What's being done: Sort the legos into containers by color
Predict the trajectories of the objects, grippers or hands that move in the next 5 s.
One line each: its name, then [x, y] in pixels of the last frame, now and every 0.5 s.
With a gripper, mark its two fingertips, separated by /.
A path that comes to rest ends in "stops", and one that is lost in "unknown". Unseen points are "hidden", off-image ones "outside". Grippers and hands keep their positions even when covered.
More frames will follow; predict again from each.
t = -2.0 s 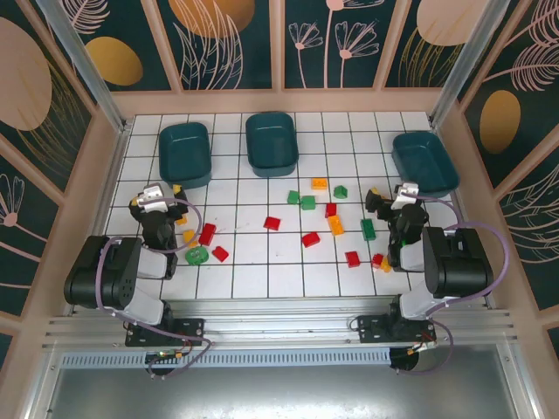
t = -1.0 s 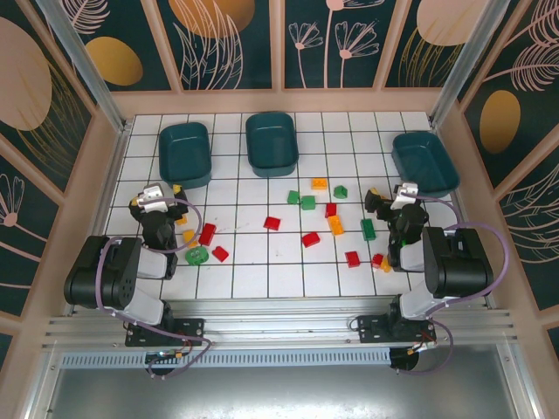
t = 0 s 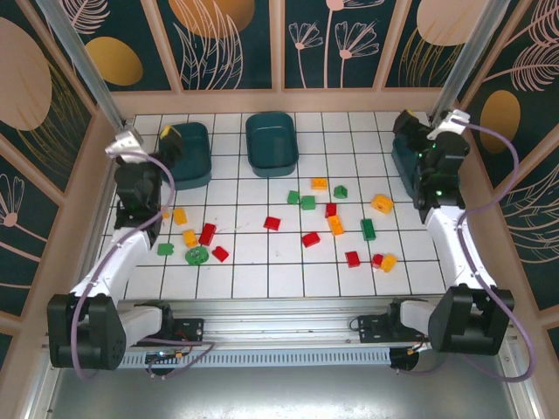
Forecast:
teal plastic container: [185, 155] [185, 155] [185, 156] [191, 157] [195, 157] [199, 156] [203, 155] [204, 155] [214, 155] stops
teal plastic container: [425, 165] [425, 165] [425, 165] [406, 156] [365, 146] [327, 139] [327, 141] [326, 141] [321, 148] [319, 147] [317, 146]
robot's left gripper: [136, 139]/[167, 128] [163, 146]/[184, 134] [189, 158]/[206, 149] [212, 159]/[217, 156] [240, 152]/[242, 151] [236, 146]/[245, 143] [202, 142]/[206, 139] [209, 158]/[212, 156] [236, 159]/[239, 159] [239, 168]/[240, 168] [220, 153]/[234, 153]
robot's right gripper: [407, 113]/[437, 126] [405, 138]/[424, 148] [394, 163]/[409, 168] [387, 150]/[389, 151] [328, 132]/[329, 133] [305, 130]/[312, 131] [346, 130]/[360, 133] [348, 147]/[358, 149] [347, 158]/[351, 160] [343, 159]/[345, 160] [336, 160]/[338, 161]

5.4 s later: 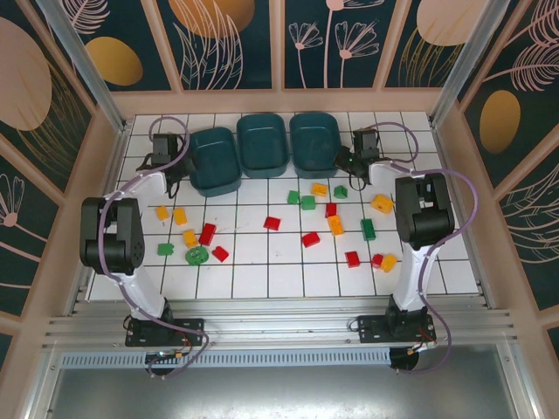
robot's left gripper: [178, 166]/[189, 161] [186, 166]/[189, 165] [190, 152]/[194, 151] [186, 155]/[204, 152] [162, 151]/[186, 137] [199, 206]/[213, 193] [206, 208]/[220, 196] [205, 205]/[220, 192] [202, 204]/[217, 191] [199, 214]/[216, 198] [199, 218]/[219, 203]
robot's right gripper: [339, 158]/[341, 159] [341, 158]/[343, 158] [341, 151]/[342, 152] [337, 155]/[340, 156] [337, 145]/[350, 150] [376, 190]/[397, 202] [371, 199]/[393, 212] [373, 196]/[389, 206] [361, 189]/[377, 197] [309, 139]/[325, 142] [299, 139]/[316, 142]

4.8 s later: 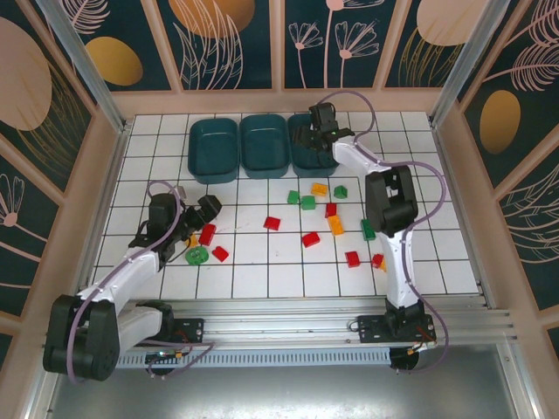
square green brick: [307, 203] [307, 203] [307, 203] [307, 203] hidden hidden hidden [261, 152] stops
long red brick: [207, 234] [207, 234] [207, 234] [207, 234] [207, 234] [207, 234] [207, 234] [208, 234] [211, 233] [216, 214] [216, 146]
robot's left gripper: [199, 218]/[217, 203] [204, 216]/[223, 204] [216, 213]/[235, 202] [223, 212]/[240, 200] [218, 205]/[237, 193] [201, 214]/[222, 205] [201, 223]/[222, 219] [200, 223]/[219, 220] [206, 228]/[219, 227] [215, 211]/[223, 210] [209, 138]/[216, 136]
robot's right gripper: [300, 136]/[316, 139] [299, 137]/[319, 140] [303, 174]/[320, 174] [300, 199]/[316, 198] [302, 195]/[313, 194] [260, 146]/[271, 145] [257, 140]/[273, 139] [267, 156]/[284, 154] [273, 154]/[290, 152] [288, 163]/[305, 162] [324, 186]/[342, 188]

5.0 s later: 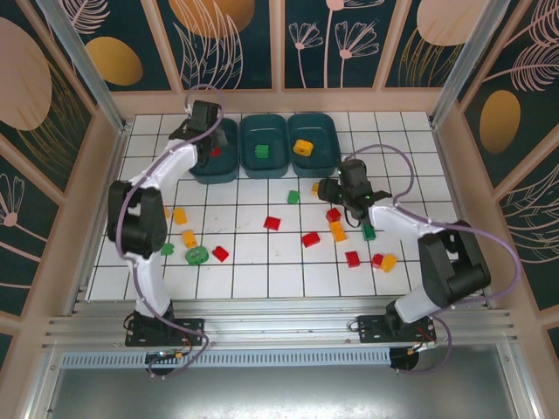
long yellow brick: [337, 231] [337, 231] hidden hidden hidden [323, 144] hidden [323, 151] stops
robot's left gripper: [208, 138]/[216, 135] [211, 144]/[220, 141] [198, 146]/[222, 136] [213, 177]/[232, 163] [203, 186]/[223, 172] [192, 197]/[212, 182] [179, 214]/[202, 197] [168, 218]/[187, 203] [171, 214]/[188, 204] [182, 212]/[190, 208] [238, 173]/[246, 170]
robot's right gripper: [324, 187]/[342, 189] [333, 212]/[353, 216] [328, 229]/[349, 231] [334, 233]/[343, 234] [316, 206]/[324, 205] [320, 148]/[328, 148] [314, 145]/[329, 145] [309, 167]/[324, 167] [312, 184]/[327, 184] [320, 192]/[334, 193] [346, 190]/[359, 194]

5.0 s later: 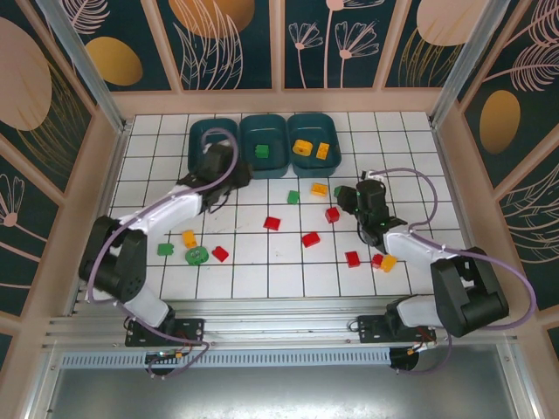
flat square red brick: [272, 223] [272, 223] [272, 223] [272, 223] [272, 223] hidden hidden hidden hidden [224, 170] [224, 170]
robot's left gripper: [235, 174]/[244, 172] [306, 150]/[313, 150] [307, 143]/[320, 143] [279, 170]/[294, 171] [261, 216]/[280, 220] [261, 220]/[279, 224] [264, 219]/[276, 222] [243, 177]/[255, 177] [207, 154]/[217, 150] [198, 150]/[222, 140] [183, 218]/[204, 200]
robot's right gripper: [345, 190]/[359, 194] [353, 190]/[366, 196] [352, 186]/[366, 192] [352, 186]/[366, 191] [348, 190]/[362, 195] [347, 190]/[361, 196] [345, 191]/[360, 196] [342, 191]/[357, 196] [337, 193]/[353, 197] [315, 193]/[336, 194] [283, 189]/[302, 189]

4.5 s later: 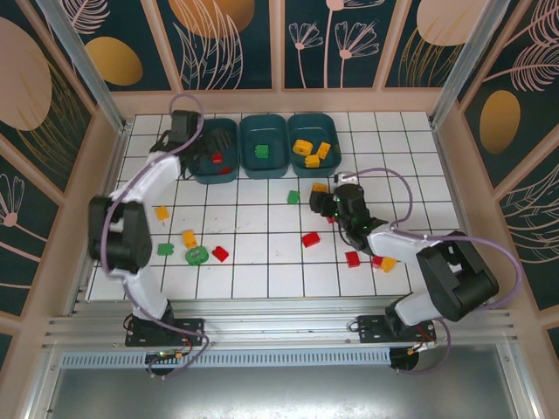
flat square green brick: [293, 197] hidden hidden hidden hidden hidden [258, 161] stops
robot's left gripper: [199, 150]/[222, 140] [183, 218]/[204, 200] [181, 218]/[200, 200] [182, 218]/[201, 200] [181, 217]/[201, 198] [185, 221]/[204, 203] [195, 217]/[214, 200] [220, 217]/[238, 203] [218, 214]/[236, 200] [217, 214]/[235, 200] [209, 214]/[228, 199]
robot's right gripper: [316, 193]/[337, 194] [283, 188]/[303, 189] [283, 193]/[300, 194] [292, 195]/[297, 195] [263, 155]/[268, 155] [256, 145]/[266, 144] [283, 161]/[297, 160] [311, 182]/[332, 182] [309, 189]/[330, 190] [311, 188]/[323, 188] [304, 171]/[318, 171]

